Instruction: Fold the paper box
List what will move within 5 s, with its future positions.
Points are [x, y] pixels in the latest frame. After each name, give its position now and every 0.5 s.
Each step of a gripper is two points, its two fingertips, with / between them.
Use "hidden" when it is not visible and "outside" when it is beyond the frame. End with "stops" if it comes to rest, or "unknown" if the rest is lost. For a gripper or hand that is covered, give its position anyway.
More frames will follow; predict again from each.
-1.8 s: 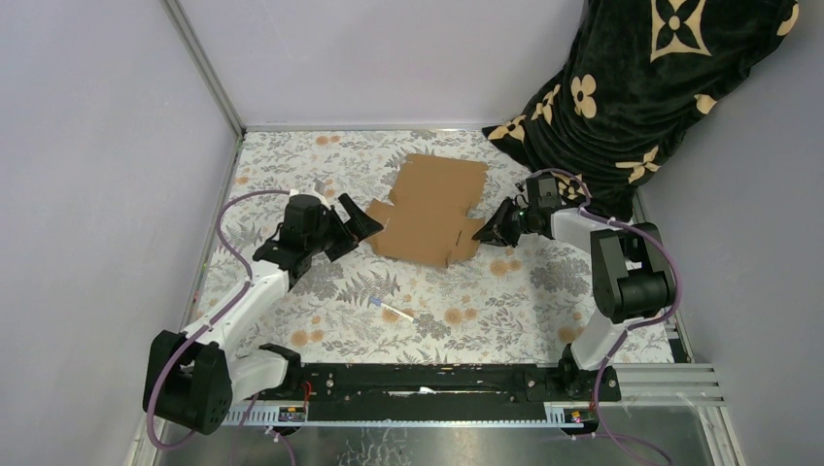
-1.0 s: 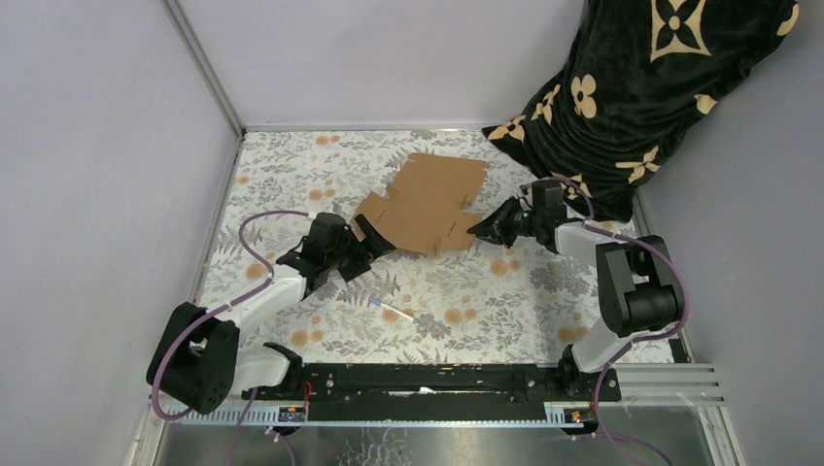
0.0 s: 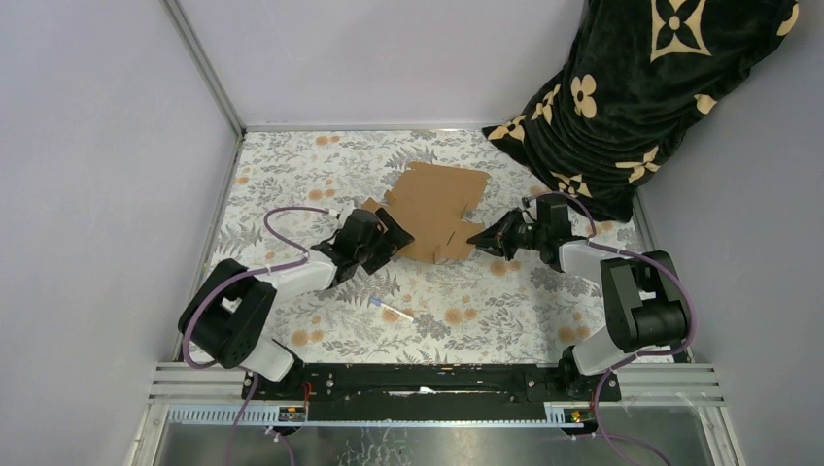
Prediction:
brown cardboard box blank: [430, 214] [442, 209] [447, 205] [437, 214] [429, 239] [428, 254] [446, 262] [455, 265] stops
robot's left gripper: [389, 255]/[411, 235] [404, 235]/[408, 231] [412, 211]/[412, 211] [395, 199]/[395, 199] [390, 215]/[391, 216] [395, 217]/[401, 219] [401, 204]/[409, 209] [393, 214]/[401, 218] [383, 218]/[397, 217] [374, 218]/[399, 208] [376, 216]/[400, 206]
robot's right gripper: [468, 240]/[469, 241] [469, 244]/[469, 245] [468, 236]/[474, 244] [471, 221]/[481, 229] [466, 222]/[476, 232] [462, 215]/[471, 225] [452, 170]/[460, 183] [458, 177]/[469, 187] [467, 187]/[480, 190] [453, 199]/[465, 199] [450, 202]/[458, 201]

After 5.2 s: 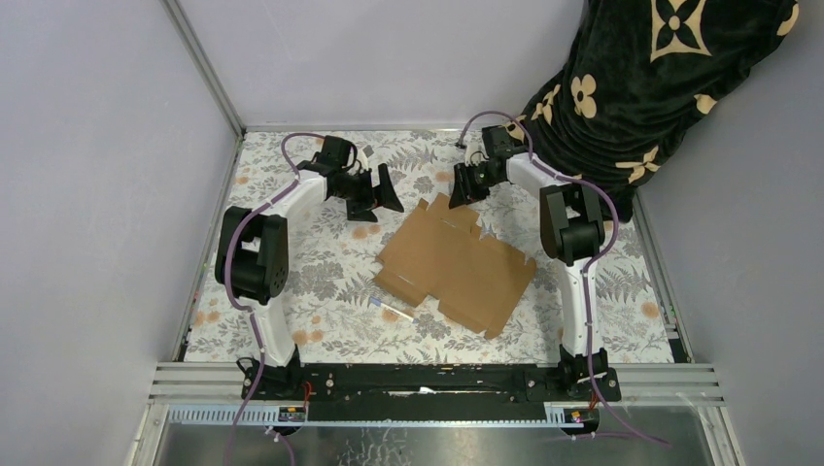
brown cardboard box blank: [455, 265] [430, 263] [431, 268] [429, 256] [427, 254] [428, 253] [432, 252] [434, 231] [429, 222] [426, 233] [431, 248]
robot's left gripper: [376, 216]/[400, 206] [378, 215]/[401, 205] [371, 199]/[393, 189] [371, 205]/[392, 196] [375, 205]/[387, 201] [385, 207]/[387, 206] [386, 206]/[388, 206] [384, 188]/[384, 188] [382, 182]/[382, 182] [395, 191]/[395, 191] [393, 206]/[393, 206]
robot's right gripper: [450, 207]/[455, 206] [448, 208]/[448, 208] [448, 209]/[448, 209] [449, 194]/[449, 194] [445, 192]/[445, 192] [445, 190]/[445, 190] [445, 190]/[446, 190] [443, 186]/[450, 185] [458, 204]/[465, 206] [445, 238]/[450, 239] [450, 247]/[455, 248]

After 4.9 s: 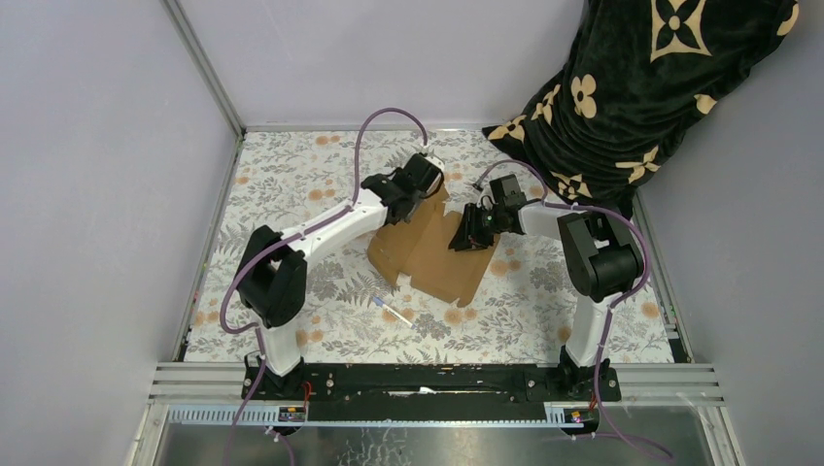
robot's right gripper: [450, 246]/[455, 248] [449, 243]/[456, 246] [469, 221]/[476, 226] [461, 191]/[465, 196] [455, 177]/[458, 182] [439, 187]/[441, 191] [442, 199]/[444, 203] [441, 202]/[443, 205] [436, 209]/[438, 211] stops

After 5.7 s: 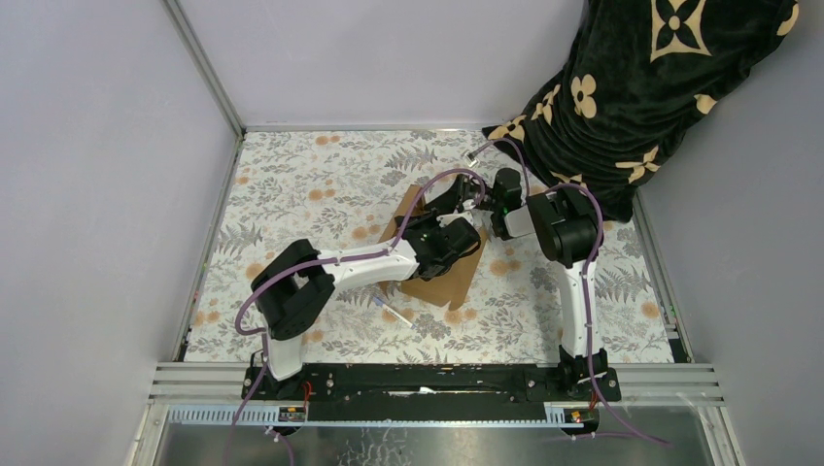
brown cardboard box blank: [433, 254] [433, 254] [434, 252] [435, 250] [435, 250] [437, 256] [440, 265] [441, 273] [449, 282] [457, 291] [457, 294]
robot's left gripper: [398, 220]/[398, 220] [400, 220]/[400, 220] [400, 219]/[400, 219] [400, 219]/[400, 219] [399, 219]/[399, 219] [400, 221]/[400, 221] [407, 227]/[407, 227] [412, 240]/[412, 240] [424, 242]/[424, 242] stops
robot's right gripper: [424, 207]/[427, 205] [421, 206]/[423, 203] [420, 207]/[422, 204] [417, 204]/[419, 202] [414, 203]/[416, 201] [419, 208]/[423, 206] [436, 224]/[440, 223] [447, 239]/[451, 237] [453, 243]/[456, 241] stops

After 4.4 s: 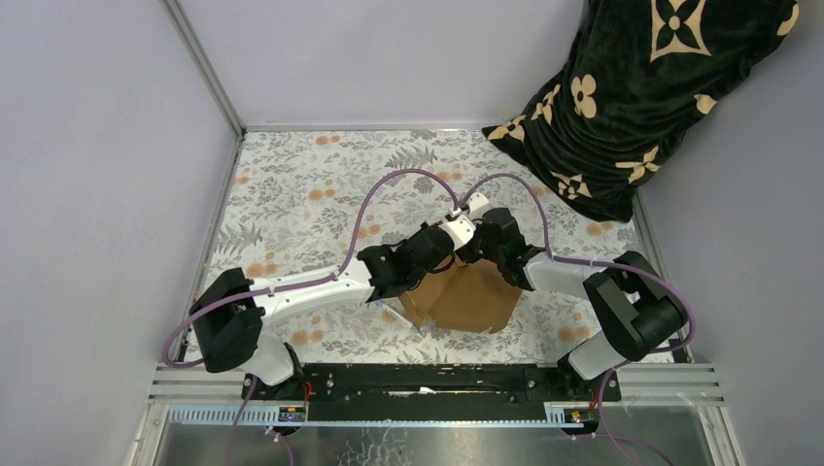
brown cardboard box blank: [457, 291] [457, 293] [456, 295] [440, 288] [441, 288] [443, 285] [445, 285] [445, 284] stops
robot's left gripper: [424, 244]/[424, 244] [425, 245]/[425, 245] [426, 246]/[426, 246] [425, 244]/[426, 246] [412, 228]/[416, 231] [375, 233]/[375, 233] [357, 250]/[357, 250] [366, 263]/[376, 261] [374, 267]/[383, 266] [383, 265]/[390, 265] [389, 266]/[396, 267]
robot's right gripper: [451, 245]/[454, 243] [456, 245]/[459, 243] [457, 244]/[460, 243] [458, 249]/[460, 248] [472, 251]/[474, 250] [486, 253]/[487, 252] stops

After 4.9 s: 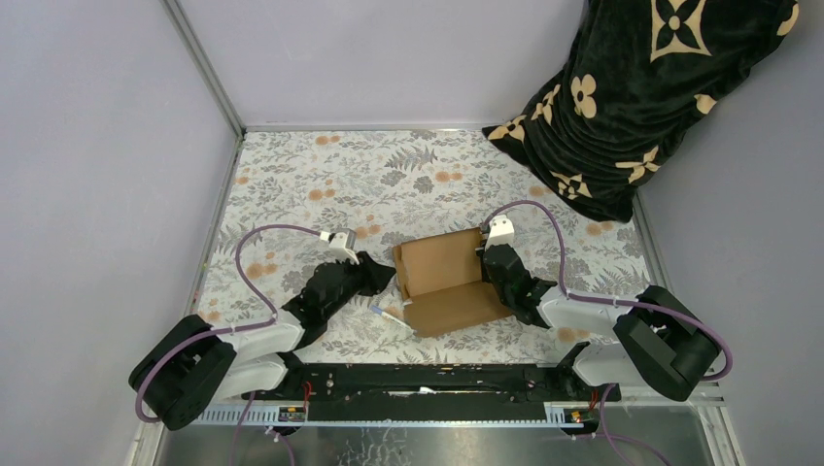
robot's left gripper: [388, 266]/[395, 266] [391, 266]/[400, 267] [395, 272]/[404, 273] [400, 274]/[410, 275] [400, 269]/[411, 269] [401, 268]/[412, 268] [400, 271]/[412, 272] [398, 273]/[404, 273] [397, 273]/[398, 273] [397, 271]/[397, 271] [393, 266]/[393, 266]

